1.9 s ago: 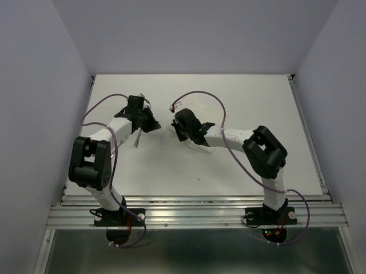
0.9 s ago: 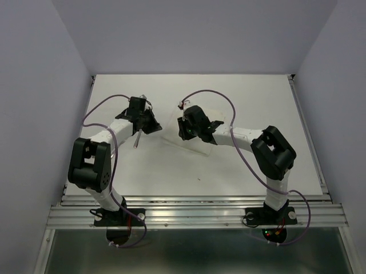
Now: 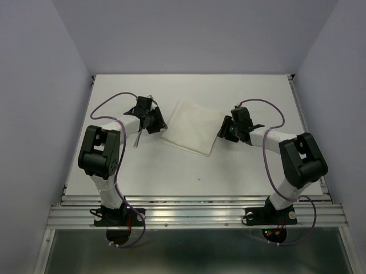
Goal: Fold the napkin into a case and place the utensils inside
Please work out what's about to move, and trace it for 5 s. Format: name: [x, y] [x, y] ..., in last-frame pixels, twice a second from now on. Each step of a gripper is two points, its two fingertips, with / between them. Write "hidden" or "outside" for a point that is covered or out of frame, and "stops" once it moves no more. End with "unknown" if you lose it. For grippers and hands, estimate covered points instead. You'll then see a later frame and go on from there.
white cloth napkin: [194, 127] [194, 127] [194, 128] [195, 129] [195, 130] [194, 134] [193, 138] [193, 136] [193, 133] stops
robot's left gripper: [161, 130]/[167, 127] [168, 129]/[168, 128] [171, 129]/[171, 129] [176, 129]/[176, 129] [177, 134]/[177, 134] [177, 155]/[183, 152] [179, 152]/[179, 152] [172, 151]/[179, 149] [170, 144]/[176, 142] [164, 136]/[171, 133] [164, 137]/[171, 134]
robot's right gripper: [217, 135]/[224, 137] [216, 135]/[223, 138] [214, 137]/[222, 140] [214, 143]/[214, 143] [219, 135]/[219, 135] [219, 129]/[228, 134] [196, 160]/[202, 162] [202, 150]/[206, 152] [203, 146]/[211, 150] [187, 153]/[194, 157] [191, 157]/[191, 157]

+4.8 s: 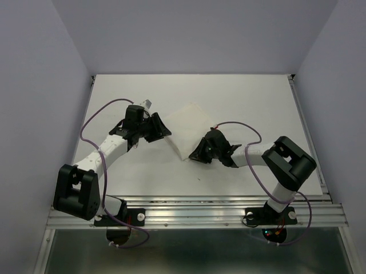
robot's left gripper: [164, 136]/[171, 133] [164, 138]/[171, 135] [164, 140]/[170, 137] [165, 141]/[165, 141] [157, 133]/[157, 133] [159, 131]/[159, 131] [160, 131]/[160, 131] [161, 131]/[161, 131] [162, 130]/[162, 130] stops
robot's right gripper: [190, 156]/[191, 157] [195, 157]/[195, 157] [182, 155]/[190, 155] [188, 155]/[189, 155] [188, 154]/[189, 153] [188, 154]/[189, 153] [188, 154]/[190, 153] [188, 154]/[189, 154] [188, 151]/[188, 151] [190, 154]/[192, 153] [191, 155]/[191, 155]

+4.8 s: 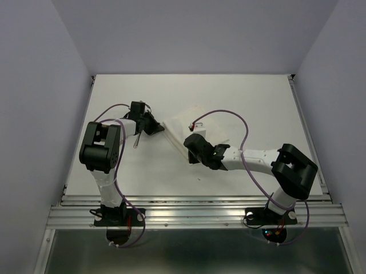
robot's left gripper: [163, 129]/[163, 129] [164, 128]/[164, 128] [161, 129]/[161, 129] [162, 125]/[162, 125] [167, 127]/[167, 127] [168, 130]/[168, 130] [167, 127]/[167, 127] [175, 116]/[175, 116] [173, 109]/[173, 109] [175, 152]/[175, 152] [172, 150]/[172, 150]
robot's right gripper: [190, 154]/[190, 154] [191, 161]/[192, 160] [190, 160]/[194, 159] [191, 159]/[191, 159] [190, 158]/[191, 158] [206, 147]/[206, 147] [204, 147]/[204, 147] [200, 159]/[201, 159] [216, 123]/[217, 123] [214, 116]/[215, 116] [217, 123]/[217, 123]

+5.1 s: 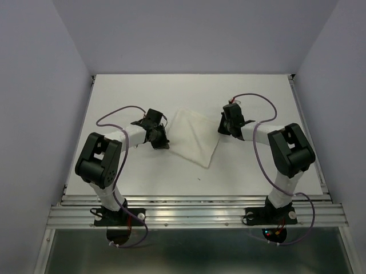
white cloth napkin: [194, 137] [181, 145] [181, 145] [181, 145] [181, 145] [182, 145] [183, 144] stops
robot's left gripper: [168, 147]/[168, 147] [168, 124]/[168, 124] [181, 121]/[181, 121] [181, 124]/[181, 124] [179, 120]/[179, 120] [178, 124]/[178, 124] [177, 124]/[177, 124] [176, 124]/[176, 124] [176, 125]/[176, 125] [176, 126]/[176, 126] [189, 125]/[189, 125]
robot's right gripper: [219, 129]/[220, 129] [209, 159]/[210, 159] [214, 129]/[220, 130] [200, 120]/[206, 120] [193, 121]/[199, 121] [193, 122]/[195, 122] [197, 120]/[197, 120] [207, 123]/[208, 123] [205, 123]/[215, 123] [209, 125]/[209, 125] [209, 125]/[209, 125]

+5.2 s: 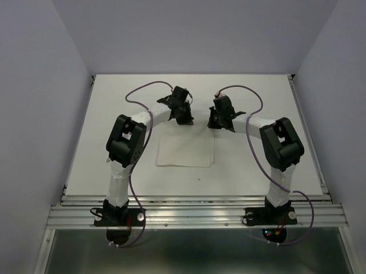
robot's right gripper: [209, 125]/[209, 125] [207, 125]/[207, 125] [205, 125]/[215, 126] [205, 125]/[205, 125] [199, 122]/[199, 122] [197, 122]/[197, 122] [201, 122]/[201, 122] [203, 122]/[203, 122] [203, 123]/[203, 123] [201, 124]/[201, 124] [195, 120]/[195, 120]

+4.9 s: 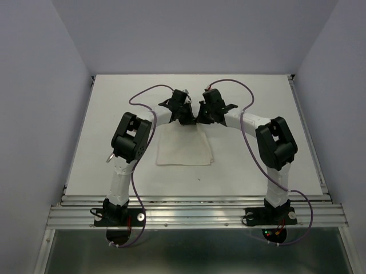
robot's left gripper: [196, 123]/[196, 123] [195, 123]/[195, 123] [189, 124]/[189, 124] [190, 133]/[190, 133] [191, 134]/[191, 134] [191, 133]/[191, 133] [188, 133]/[188, 133] [183, 140]/[184, 140] [184, 136]/[191, 133] [188, 136]/[194, 132] [192, 135]/[194, 134]
robot's right gripper: [196, 121]/[196, 121] [195, 121]/[195, 121] [195, 122]/[195, 122] [195, 122]/[195, 122] [193, 120]/[193, 120] [188, 121]/[188, 121] stops

